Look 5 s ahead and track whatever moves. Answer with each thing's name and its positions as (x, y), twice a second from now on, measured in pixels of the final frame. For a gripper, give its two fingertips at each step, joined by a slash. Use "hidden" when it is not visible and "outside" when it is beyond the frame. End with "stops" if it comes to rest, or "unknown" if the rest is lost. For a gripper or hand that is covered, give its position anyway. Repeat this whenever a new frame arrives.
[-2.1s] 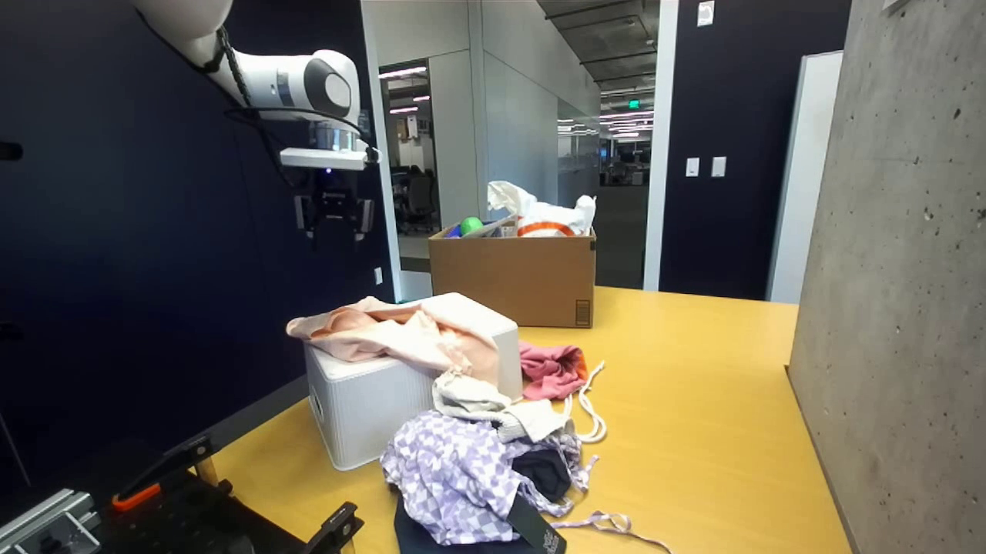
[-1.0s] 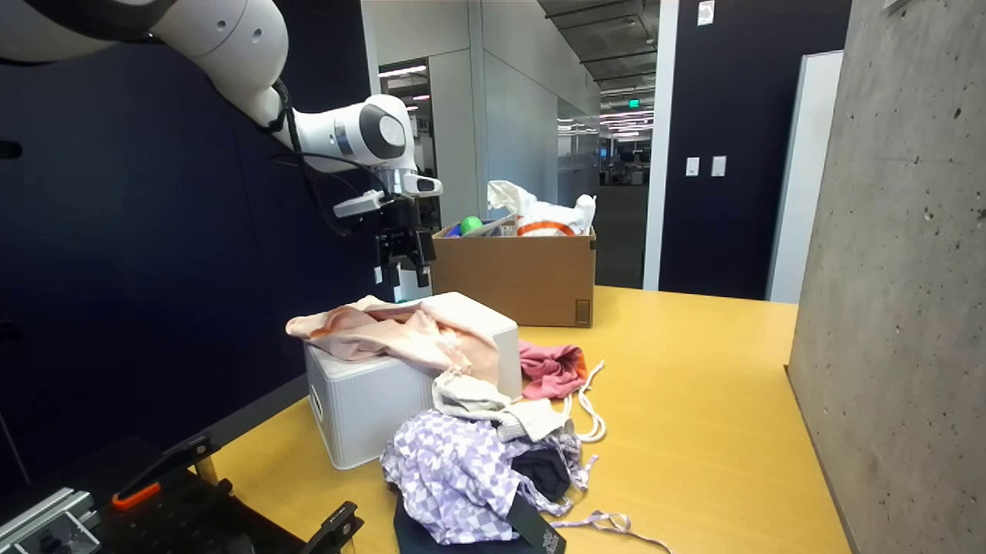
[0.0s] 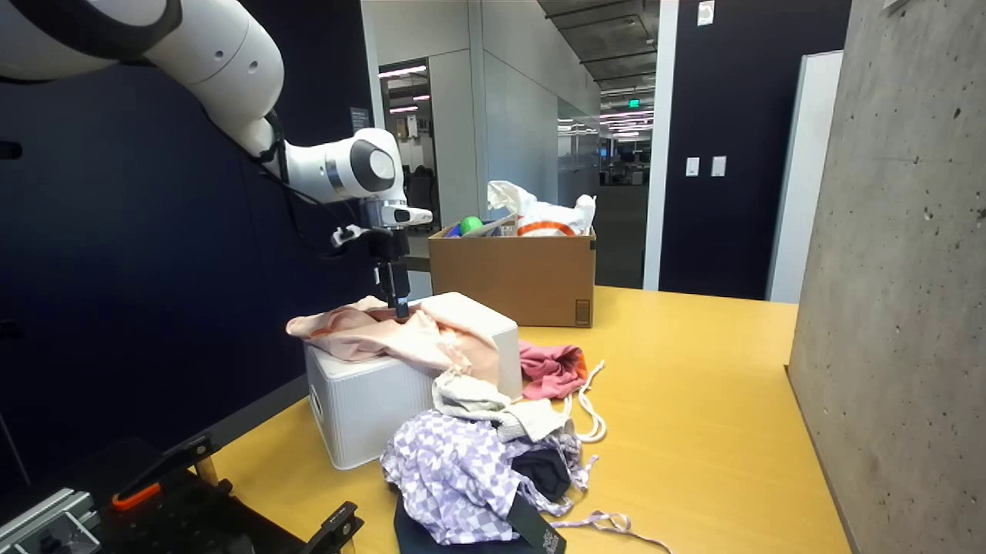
peach t-shirt: (404, 336) (409, 333) (415, 330) (418, 321) (415, 301) (399, 284) (356, 272) (356, 258) (393, 230) (390, 180) (395, 164)
gripper: (404, 316)/(396, 311) (403, 325)/(399, 322) (403, 315)/(402, 314) (436, 284)/(435, 284) (442, 248)/(441, 248) (357, 231)/(356, 232) (272, 211)/(271, 211) (360, 200)/(359, 200) (374, 179)/(373, 179) (379, 106)/(378, 107) (392, 108)/(390, 108)

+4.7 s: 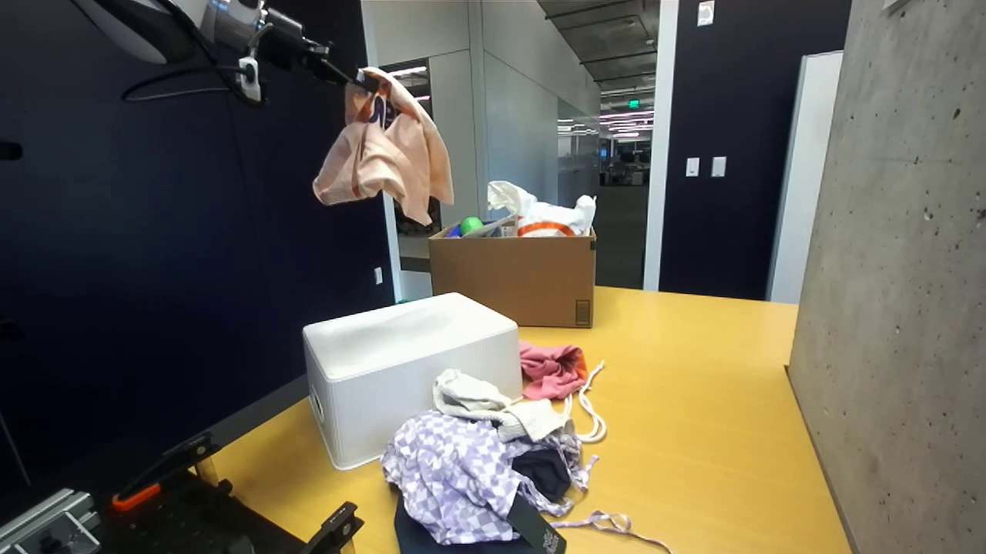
peach t-shirt: (388, 151) (397, 175) (349, 195) (298, 268) (307, 251) (316, 235) (340, 196) (384, 153) (414, 268) (414, 295) (414, 315)
gripper: (379, 84)/(378, 85) (389, 109)/(387, 110) (347, 123)/(344, 123) (298, 209)/(295, 207) (260, 251)/(258, 249) (289, 213)/(287, 211) (331, 105)/(329, 104) (392, 73)/(390, 73) (427, 198)/(425, 197) (433, 227)/(431, 226) (424, 257)/(422, 256)

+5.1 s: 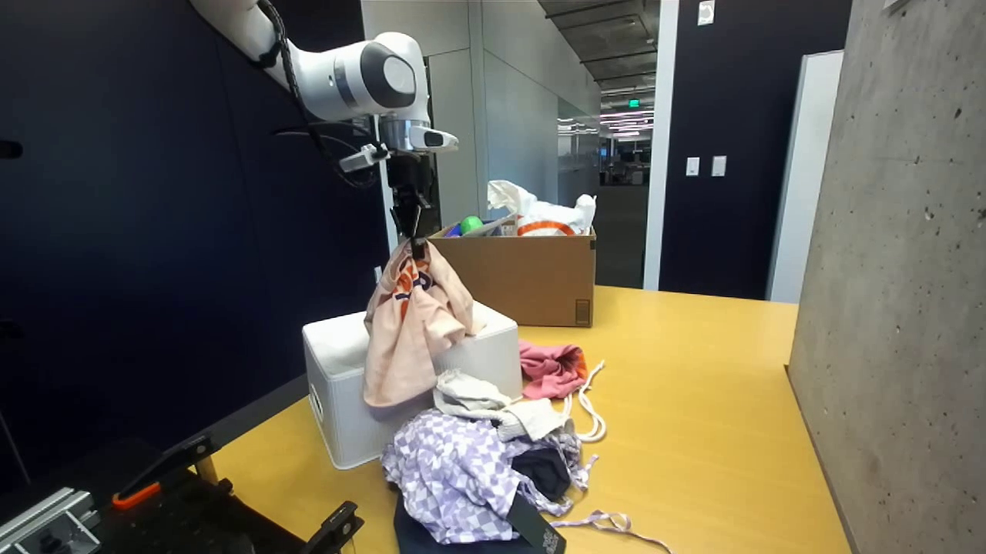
gripper: (420, 258)/(418, 258) (419, 248)/(418, 248) (428, 237)/(417, 236) (436, 242)/(413, 245) (435, 274)/(411, 279) (440, 286)/(416, 291) (435, 280)/(412, 285) (437, 294)/(416, 298) (424, 294)/(416, 295) (423, 293)/(423, 293) (442, 271)/(442, 271)

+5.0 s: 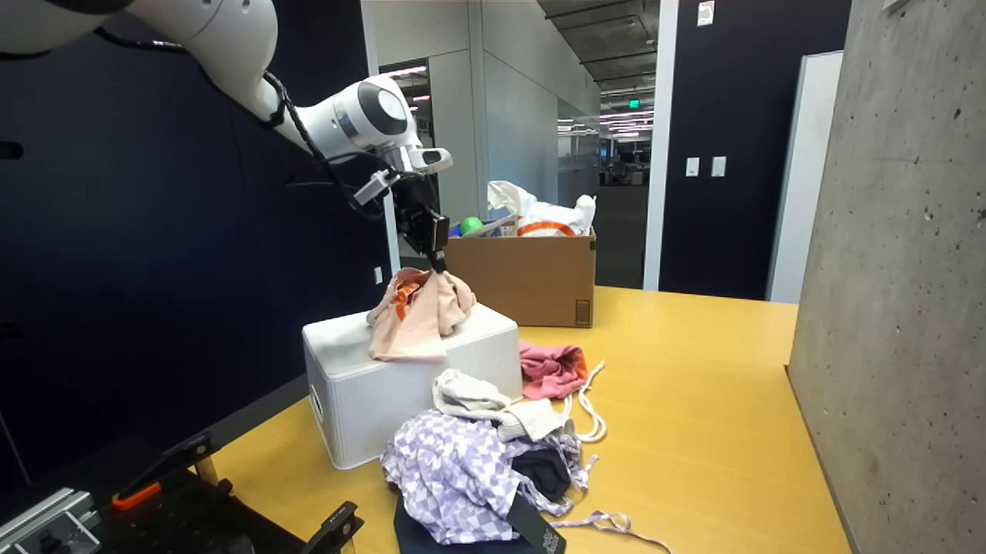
peach t-shirt: (419, 314) (424, 332) (427, 347) (428, 346) (428, 346) (428, 346) (428, 346) (428, 345) (432, 340) (447, 333) (489, 326)
gripper: (442, 271)/(442, 271) (477, 307)/(477, 307) (489, 338)/(480, 339) (441, 275)/(429, 274) (422, 275)/(414, 267) (434, 288)/(423, 277) (438, 290)/(426, 280) (438, 291)/(433, 288) (456, 265)/(455, 264) (478, 238)/(478, 238) (540, 221)/(540, 221)

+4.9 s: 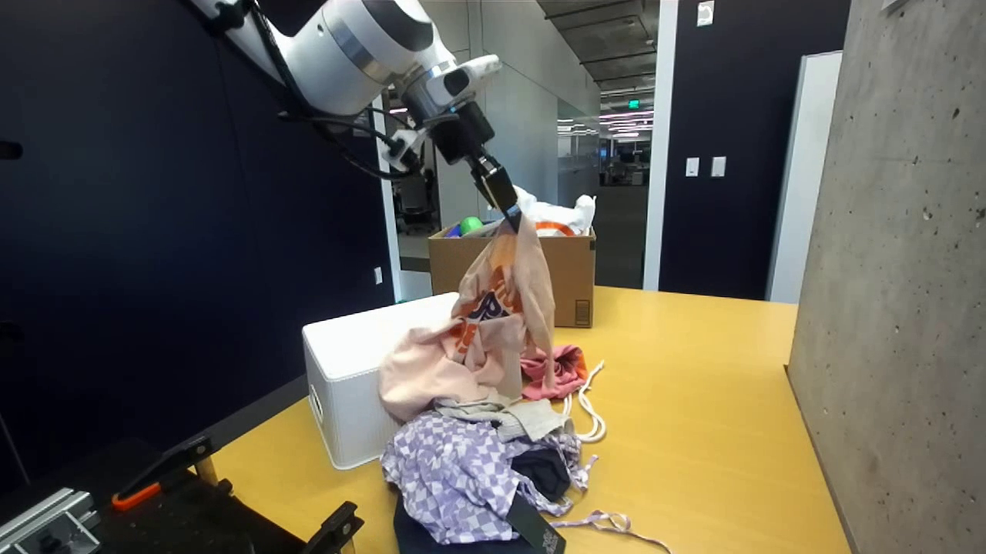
peach t-shirt: (481, 329) (512, 318) (474, 301) (370, 279) (235, 227) (194, 213) (203, 237) (242, 244) (284, 248) (327, 254) (374, 277)
gripper: (523, 229)/(523, 229) (542, 177)/(542, 177) (431, 172)/(431, 172) (328, 154)/(328, 154) (224, 73)/(223, 73) (172, 39)/(172, 39) (163, 77)/(163, 77) (197, 80)/(197, 80) (273, 107)/(274, 107) (345, 125)/(345, 125) (423, 161)/(424, 161)

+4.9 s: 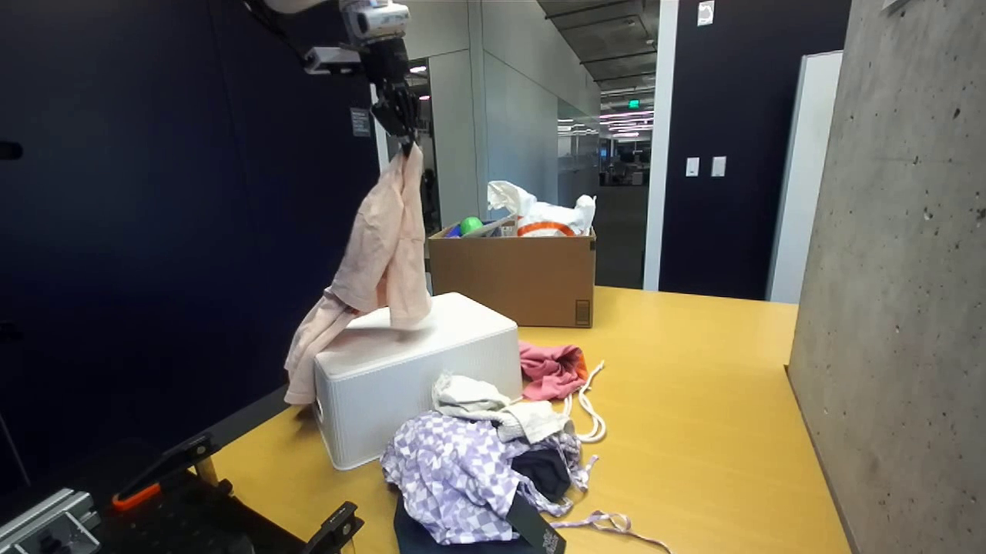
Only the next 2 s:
peach t-shirt: (370, 274) (396, 296) (404, 326) stops
gripper: (414, 155)/(415, 154) (475, 196)/(476, 196) (508, 227)/(511, 224) (496, 225)/(505, 217) (459, 216)/(468, 211)

